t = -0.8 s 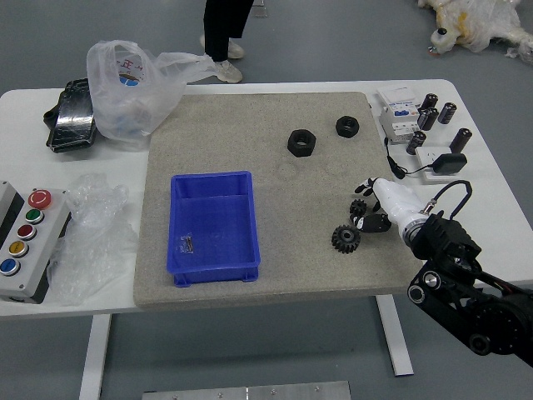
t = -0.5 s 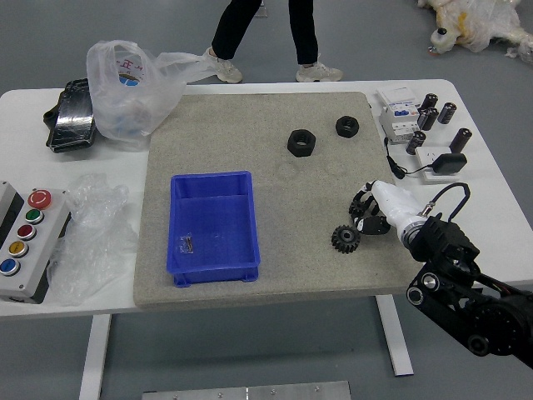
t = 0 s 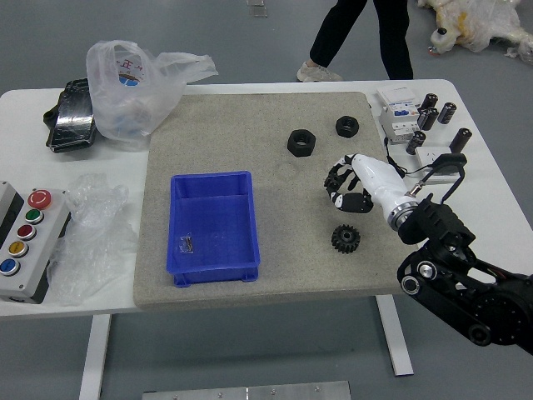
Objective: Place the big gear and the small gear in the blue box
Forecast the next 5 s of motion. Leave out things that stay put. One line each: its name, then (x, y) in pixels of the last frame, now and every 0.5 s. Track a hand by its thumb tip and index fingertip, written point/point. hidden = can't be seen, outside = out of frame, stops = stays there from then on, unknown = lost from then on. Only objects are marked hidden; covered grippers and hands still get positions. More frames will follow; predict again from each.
small black gear: (333, 183) (250, 179) (212, 185) (208, 200) (207, 211) stops
white and black robot hand: (331, 193)/(330, 173) (250, 189)/(244, 168) (216, 195)/(206, 173) (216, 200)/(203, 177) (265, 184)/(255, 158) (331, 185)/(330, 155) (344, 228)/(347, 191) (346, 246)/(347, 206) (350, 250)/(354, 209) (341, 252)/(349, 210) (341, 253)/(345, 217)

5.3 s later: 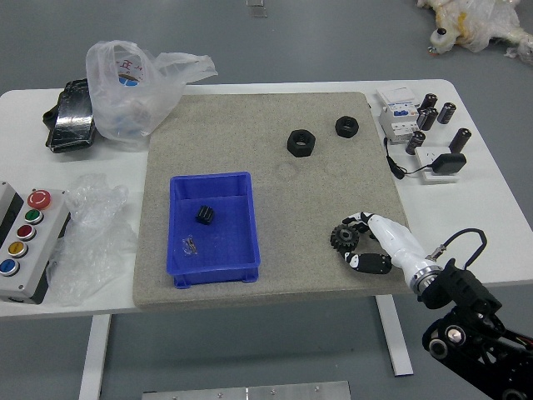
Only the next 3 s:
small black gear: (206, 215) (206, 215) (208, 211) (212, 203) stops
big black gear: (344, 238) (291, 207) (252, 208) (241, 239) (236, 252) stops
white and black robot hand: (343, 253)/(343, 222) (292, 222)/(289, 191) (246, 203)/(239, 170) (221, 199)/(211, 162) (269, 150)/(270, 114) (402, 113)/(400, 73) (440, 107)/(437, 67)

